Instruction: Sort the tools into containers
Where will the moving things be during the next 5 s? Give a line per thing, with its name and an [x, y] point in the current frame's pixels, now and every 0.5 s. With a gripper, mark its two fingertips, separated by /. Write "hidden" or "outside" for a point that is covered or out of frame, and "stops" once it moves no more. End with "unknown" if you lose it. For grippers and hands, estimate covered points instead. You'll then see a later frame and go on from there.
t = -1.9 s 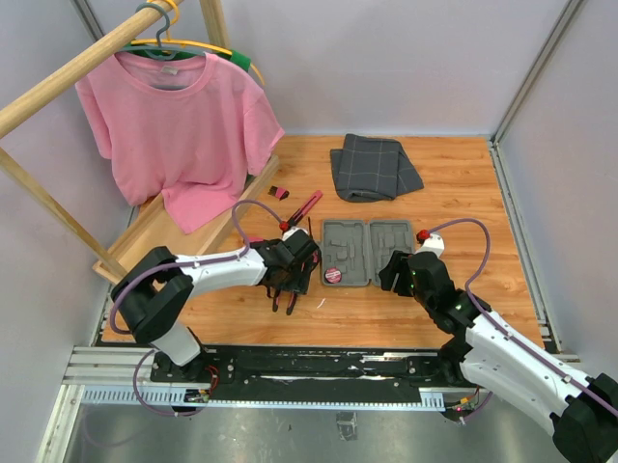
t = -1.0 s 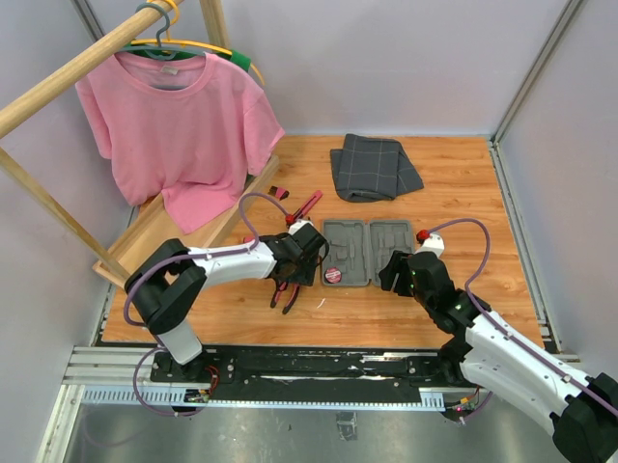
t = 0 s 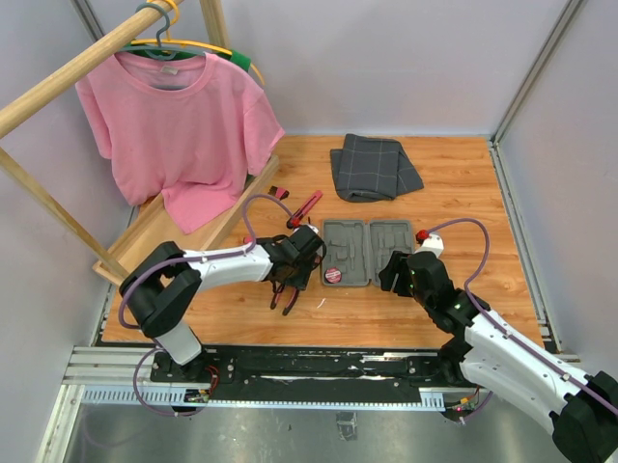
pink and black pliers: [289, 287] [297, 274] [306, 261] [317, 254] [338, 248] [355, 244] [354, 244] [355, 243] [355, 241] [364, 238] [370, 234]
robot's left gripper: [288, 278]/[302, 283] [283, 269]/[298, 273] [299, 253]/[314, 256] [317, 243]/[332, 245] [336, 239]/[351, 240] [354, 238]/[369, 238] [351, 239]/[365, 238] [353, 237]/[367, 236] [352, 235]/[366, 233] [350, 228]/[371, 227] [331, 216]/[352, 220]
robot's right gripper: [381, 272]/[402, 275] [382, 272]/[403, 275] [393, 264]/[414, 268] [414, 259]/[436, 265] [420, 262]/[442, 268] [405, 256]/[427, 258] [360, 255]/[379, 255] [343, 256]/[359, 256] [343, 260]/[348, 259] [350, 258]/[355, 257] [355, 257]/[359, 255]

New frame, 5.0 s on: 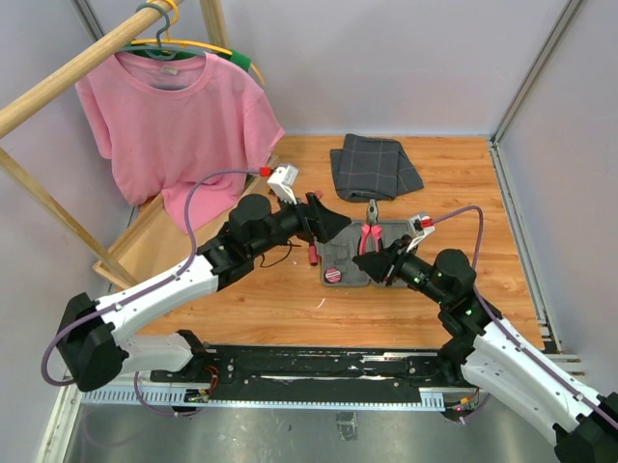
pink and black pliers: [371, 233] [355, 233] [352, 237] [352, 238] [352, 237] [351, 237] [351, 239] [352, 241] [357, 246] [367, 254] [391, 255]
robot's left gripper: [330, 214]/[351, 219] [345, 211]/[354, 225] [355, 218]/[357, 223] [358, 221]/[359, 223] [358, 219]/[360, 220] [355, 219]/[357, 220] [356, 222]/[359, 223] [358, 224]/[361, 224] [354, 223]/[369, 228] [343, 218]/[364, 224] [305, 203]/[329, 203]
robot's right gripper: [354, 257]/[358, 255] [341, 260]/[342, 256] [337, 266]/[338, 262] [340, 270]/[343, 256] [353, 247]/[369, 235] [350, 237]/[370, 231] [345, 235]/[363, 231] [345, 236]/[356, 234] [349, 241]/[361, 239] [358, 249]/[371, 248] [383, 249]/[397, 248]

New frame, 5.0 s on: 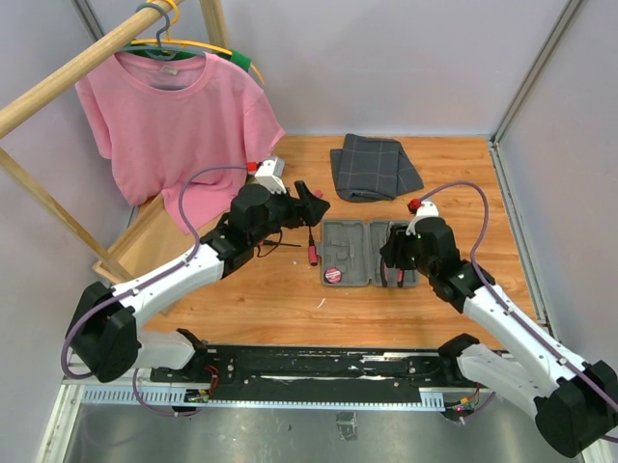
pink and black pliers: [393, 255] [408, 258] [411, 256] [405, 251] [403, 249] [403, 252] stops
robot's left gripper: [303, 202]/[328, 203] [293, 203]/[319, 201] [292, 216]/[317, 216] [299, 226]/[319, 226] [304, 227]/[321, 228] stops
robot's right gripper: [384, 249]/[398, 248] [397, 254]/[411, 253] [403, 253]/[418, 253] [394, 247]/[408, 246] [392, 242]/[406, 242] [394, 247]/[407, 247] [395, 248]/[409, 248] [395, 249]/[412, 249] [399, 244]/[414, 244] [397, 255]/[409, 253] [396, 261]/[411, 258]

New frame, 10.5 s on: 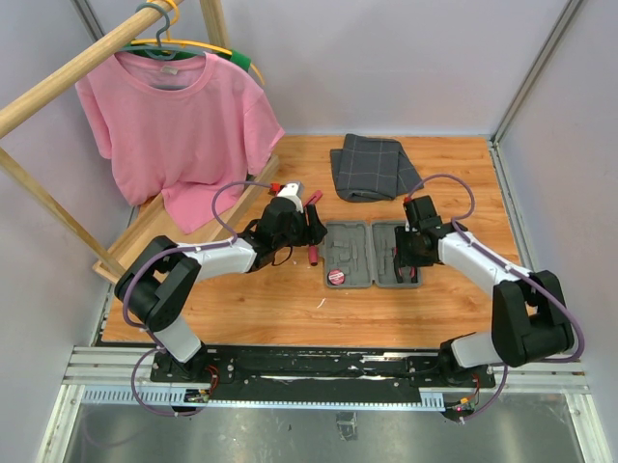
pink-handled screwdriver: [312, 242] [312, 242] [312, 242] [312, 242] [311, 242] [309, 243] [306, 229] [303, 215] [311, 218] stops
robot's left gripper: [308, 229]/[326, 229] [301, 225]/[319, 225] [298, 228]/[317, 226] [301, 237]/[317, 236] [306, 242]/[317, 242] [308, 242]/[312, 242] [304, 234]/[309, 234] [302, 216]/[306, 216] [310, 219]/[314, 220] stops
robot's right gripper: [399, 265]/[413, 265] [399, 251]/[417, 250] [403, 260]/[421, 259] [402, 263]/[420, 262] [400, 266]/[418, 265] [399, 266]/[417, 265] [396, 254]/[423, 254] [360, 248]/[380, 246] [317, 244]/[330, 238] [306, 242]/[312, 239] [306, 241]/[309, 239]

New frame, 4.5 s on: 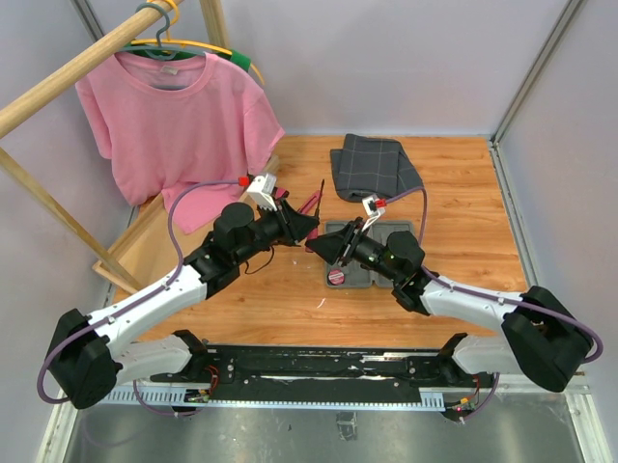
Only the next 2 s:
pink-handled screwdriver: [315, 217] [314, 219] [342, 216] [371, 212] [350, 238]
robot's left gripper: [315, 219]/[318, 220] [312, 221]/[318, 222] [304, 216]/[317, 218] [290, 214]/[306, 214] [285, 209]/[303, 211]
robot's right gripper: [306, 242]/[311, 239] [306, 241]/[309, 239] [324, 230]/[329, 229] [362, 224]/[370, 220] [348, 240]/[355, 233]

